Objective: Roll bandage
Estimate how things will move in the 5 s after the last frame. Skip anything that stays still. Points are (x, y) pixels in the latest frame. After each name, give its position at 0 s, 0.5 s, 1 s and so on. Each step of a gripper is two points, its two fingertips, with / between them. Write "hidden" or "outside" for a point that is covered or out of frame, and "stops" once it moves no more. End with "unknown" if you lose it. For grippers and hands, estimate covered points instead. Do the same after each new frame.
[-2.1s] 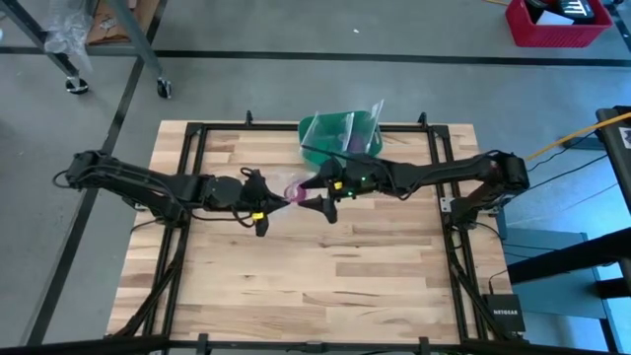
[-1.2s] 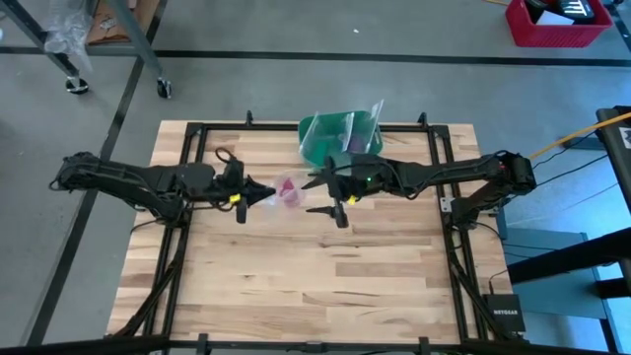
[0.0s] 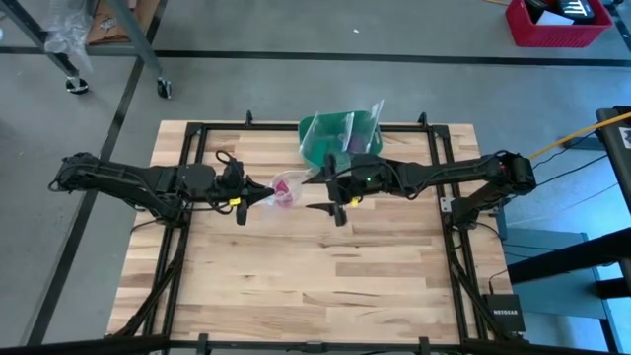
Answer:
pink bandage roll: (283, 194) (284, 194) (284, 196) (284, 200) (283, 200) (281, 197) (299, 199) (299, 188) (301, 193) stops
robot's left gripper: (274, 191)/(274, 191) (274, 191)/(274, 191) (274, 190)/(274, 190) (274, 194)/(274, 194) (274, 194)/(274, 194) (274, 189)/(275, 192) (271, 172)/(273, 185) (260, 187)/(260, 196) (265, 201)/(265, 209) (264, 200)/(264, 209) (250, 184)/(249, 193)
robot's right gripper: (306, 205)/(302, 184) (301, 180)/(303, 166) (301, 186)/(301, 173) (304, 182)/(304, 169) (303, 185)/(303, 177) (303, 183)/(303, 182) (310, 181)/(310, 180) (312, 172)/(312, 172) (313, 170)/(313, 170) (313, 176)/(313, 176) (309, 172)/(309, 172)

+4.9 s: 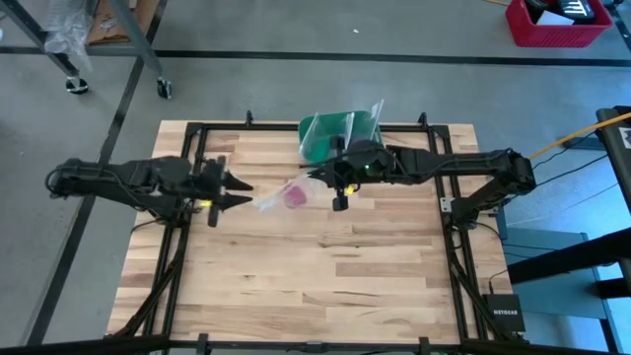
pink bandage roll: (295, 196) (292, 190) (293, 185) (294, 184) (290, 185) (288, 187) (280, 197) (271, 211) (269, 222) (273, 225) (282, 232)
clear zip bag: (291, 193) (288, 188) (290, 182) (290, 181) (288, 182) (286, 183) (280, 190) (272, 200) (270, 214) (276, 223) (284, 231)
robot's left gripper: (254, 189)/(253, 198) (249, 181)/(250, 190) (252, 189)/(252, 198) (252, 189)/(252, 199) (253, 188)/(253, 193) (253, 190)/(253, 191) (253, 191)/(253, 191) (250, 198)/(250, 198) (249, 210)/(249, 210) (262, 220)/(262, 220) (266, 220)/(266, 220)
robot's right gripper: (309, 174)/(309, 174) (303, 165)/(303, 165) (307, 157)/(307, 157) (306, 157)/(306, 157) (304, 159)/(304, 159) (306, 162)/(306, 162) (306, 162)/(306, 161) (301, 171)/(302, 161) (278, 187)/(278, 176) (274, 197)/(273, 187) (278, 211)/(276, 201)

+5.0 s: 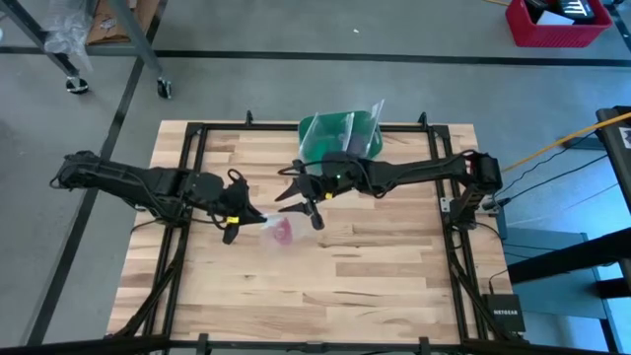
pink bandage roll: (282, 232) (286, 234) (279, 229) (280, 229) (281, 230) (282, 231) (288, 230) (293, 230) (297, 230) stops
robot's left gripper: (266, 220)/(266, 220) (266, 219)/(266, 219) (264, 220)/(264, 220) (264, 221)/(264, 221) (264, 220)/(264, 220) (264, 220)/(264, 220) (267, 217)/(267, 217) (278, 220)/(278, 220) (281, 219)/(281, 219) stops

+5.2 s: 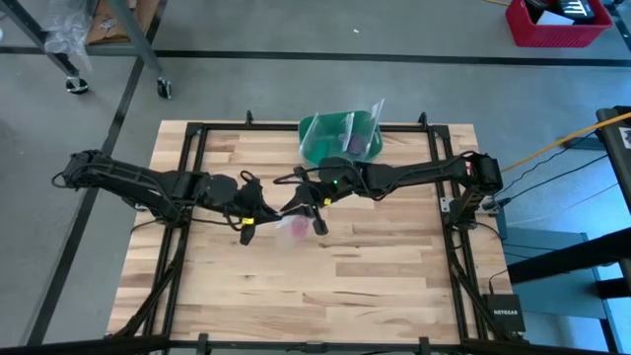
pink bandage roll: (300, 227) (299, 227) (298, 227) (294, 230) (276, 234) (268, 236) (272, 233) (270, 231) (267, 230) stops
clear zip bag: (295, 228) (294, 229) (294, 229) (292, 231) (281, 231) (274, 232) stops

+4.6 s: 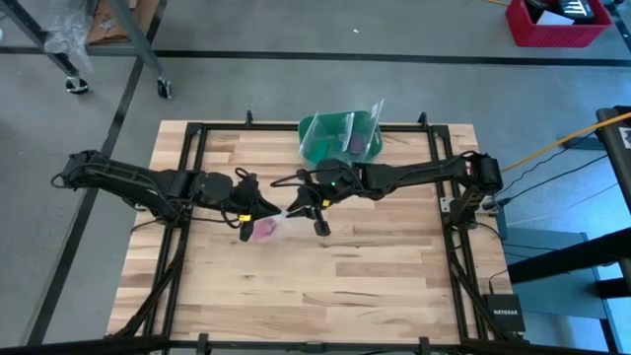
pink bandage roll: (263, 229) (266, 230) (268, 229) (268, 231) (258, 229) (257, 221) (257, 222) (289, 241) (287, 241) (283, 235) (286, 248)
clear zip bag: (272, 227) (272, 228) (272, 227) (273, 228) (269, 227) (269, 221) (269, 220) (288, 234) (290, 236) (289, 234) (286, 241)
robot's left gripper: (281, 211)/(281, 211) (280, 211)/(280, 211) (280, 211)/(280, 211) (280, 211)/(280, 211) (281, 210)/(281, 210) (280, 207)/(280, 207) (274, 199)/(274, 199) (258, 181)/(258, 181) (262, 201)/(262, 202) (281, 209)/(278, 221) (280, 208)/(278, 221)
robot's right gripper: (287, 217)/(286, 214) (283, 213)/(283, 211) (285, 222)/(281, 211) (284, 220)/(282, 212) (284, 216)/(284, 214) (288, 219)/(287, 216) (291, 228)/(290, 225) (299, 238)/(298, 235) stops

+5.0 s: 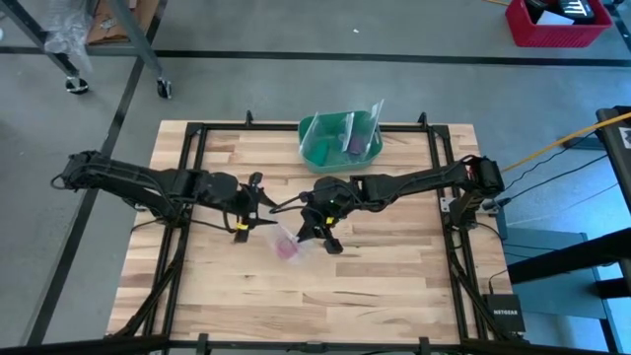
pink bandage roll: (286, 248) (282, 253) (278, 244) (275, 238) (274, 238) (286, 230) (308, 166) (332, 128) (339, 114) (332, 121) (337, 132)
clear zip bag: (286, 241) (284, 245) (283, 241) (281, 238) (281, 237) (295, 227) (317, 162) (337, 119) (343, 104) (339, 110) (340, 120)
robot's left gripper: (280, 208)/(278, 221) (273, 224)/(270, 231) (273, 226)/(273, 226) (273, 226)/(273, 226) (273, 226)/(273, 226) (276, 217)/(276, 217) (291, 149)/(291, 149) (315, 114)/(315, 114) (327, 98)/(327, 98) (325, 108)/(325, 108) (328, 120)/(328, 120)
robot's right gripper: (298, 240)/(297, 238) (298, 242)/(297, 240) (301, 243)/(300, 241) (313, 246)/(312, 244) (309, 245)/(306, 237) (307, 214)/(303, 200) (329, 150)/(330, 133) (350, 116)/(355, 99) (358, 129)/(361, 113) stops

